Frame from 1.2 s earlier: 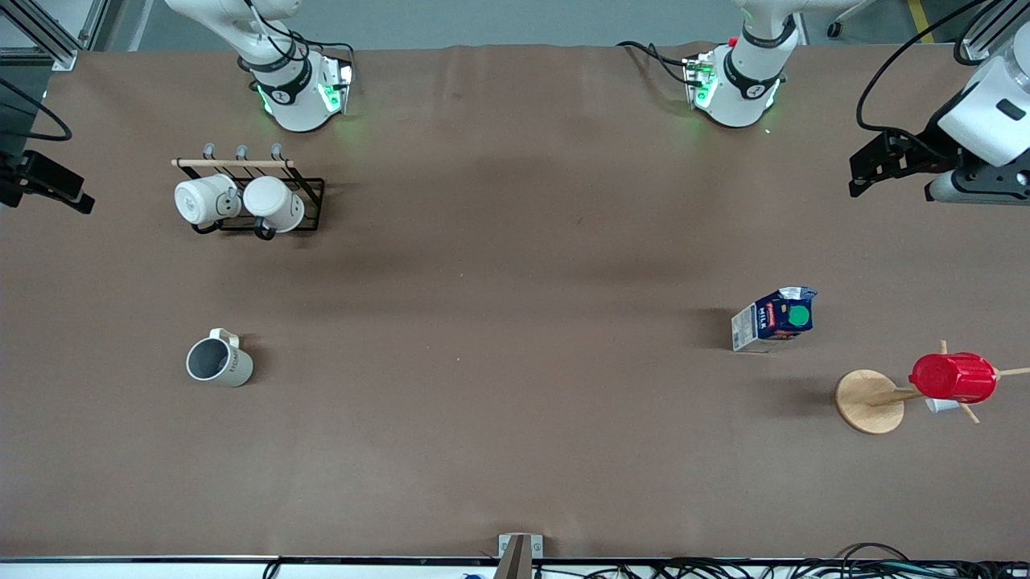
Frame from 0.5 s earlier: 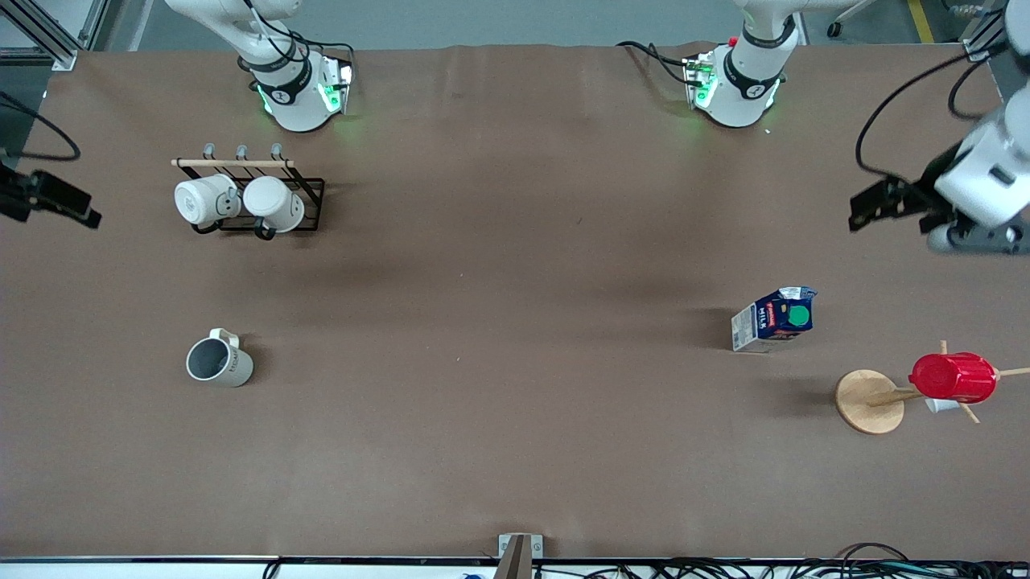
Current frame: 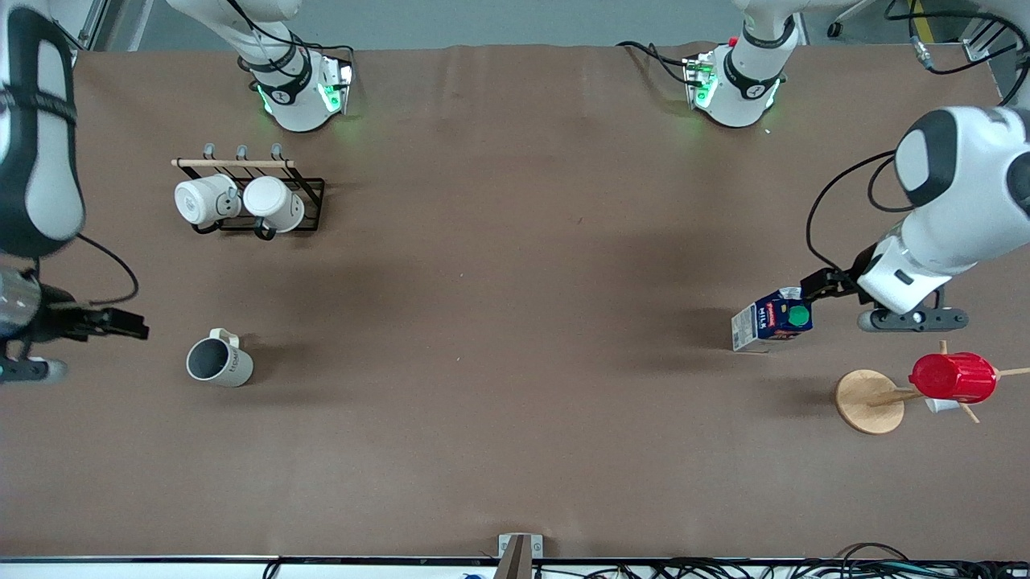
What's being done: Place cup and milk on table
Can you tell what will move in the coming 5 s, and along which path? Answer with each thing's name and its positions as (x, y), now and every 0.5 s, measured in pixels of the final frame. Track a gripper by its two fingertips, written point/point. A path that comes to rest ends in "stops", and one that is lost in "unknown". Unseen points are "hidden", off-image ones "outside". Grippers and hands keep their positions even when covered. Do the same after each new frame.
grey mug: (219, 359) (219, 359) (219, 359) (220, 359) (233, 350) (309, 330) (430, 318) (515, 313) (528, 318) (528, 320) (520, 323)
blue milk carton: (772, 320) (772, 320) (772, 320) (774, 323) (756, 329) (715, 327) (668, 321) (619, 318) (605, 317) (590, 317) (576, 318)
robot's left gripper: (806, 301)/(858, 300) (779, 307)/(828, 306) (776, 310)/(810, 309) (779, 323)/(798, 322) (773, 327)/(792, 327) (714, 317)/(734, 316) (674, 317)/(694, 313) (615, 315)/(634, 309) (606, 313)/(624, 307) (592, 313)/(610, 308) (575, 317)/(593, 313)
robot's right gripper: (90, 336)/(145, 334) (149, 363)/(196, 359) (168, 363)/(213, 357) (187, 363)/(212, 360) (202, 354)/(204, 354) (283, 331)/(286, 331) (424, 308)/(426, 308) (503, 308)/(505, 309) (508, 313)/(510, 314) (504, 309)/(517, 313) (408, 314)/(453, 334)

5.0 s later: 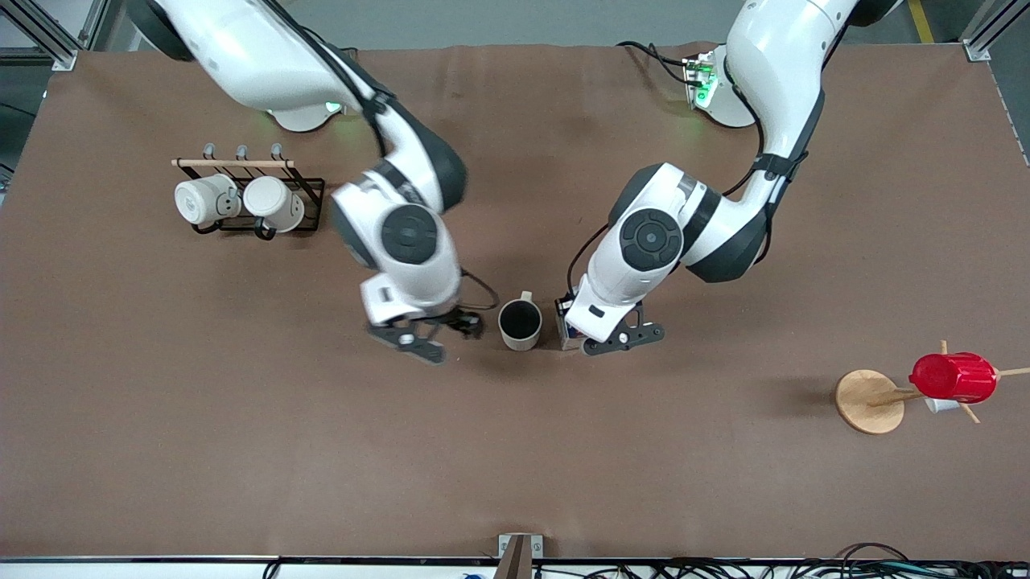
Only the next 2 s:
robot's left gripper: (576, 317)/(594, 313) (564, 319)/(582, 315) (553, 318)/(583, 312) (612, 328)/(666, 317) (784, 272)/(850, 260)
robot's right gripper: (421, 314)/(464, 333) (191, 307)/(249, 329) (43, 263)/(106, 278) (1, 236)/(66, 247) (18, 227)/(82, 235)

